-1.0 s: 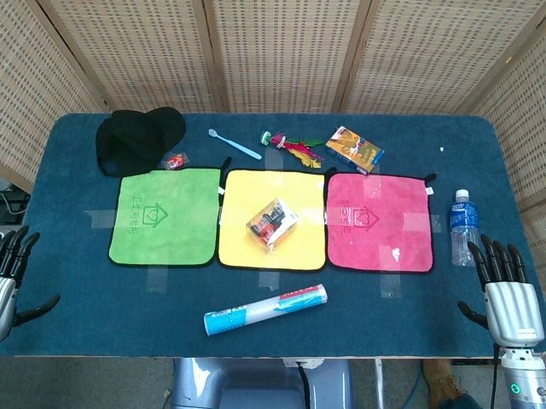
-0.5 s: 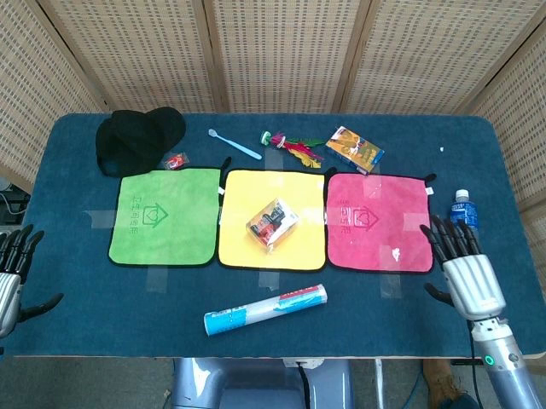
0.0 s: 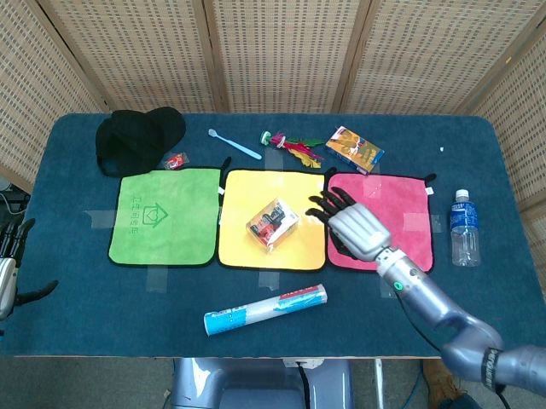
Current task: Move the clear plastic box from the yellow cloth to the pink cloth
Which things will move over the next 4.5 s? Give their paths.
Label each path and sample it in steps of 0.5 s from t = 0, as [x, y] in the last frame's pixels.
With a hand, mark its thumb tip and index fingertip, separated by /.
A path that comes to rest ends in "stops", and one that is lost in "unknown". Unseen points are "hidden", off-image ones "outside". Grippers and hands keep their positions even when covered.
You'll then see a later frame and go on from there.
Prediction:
clear plastic box: [272, 225] [272, 225] [272, 225] [273, 224] [301, 217] [340, 212] [370, 208] [381, 207] [376, 208] [376, 208]
left robot hand: [57, 282]/[34, 220] [55, 279]/[32, 216] [56, 277]/[33, 215] [56, 277]/[33, 215] [59, 279]/[37, 216] [62, 281]/[40, 219] [63, 283]/[43, 220] [65, 285]/[46, 222] [66, 291]/[47, 226] [66, 299]/[48, 234]
right robot hand: [340, 250]/[306, 212] [257, 239]/[224, 209] [246, 251]/[223, 232] [258, 248]/[238, 235] [287, 241]/[268, 230] [324, 238]/[307, 225] [354, 235]/[337, 222] [363, 236]/[342, 216] [367, 246]/[341, 194] [419, 253]/[410, 191]

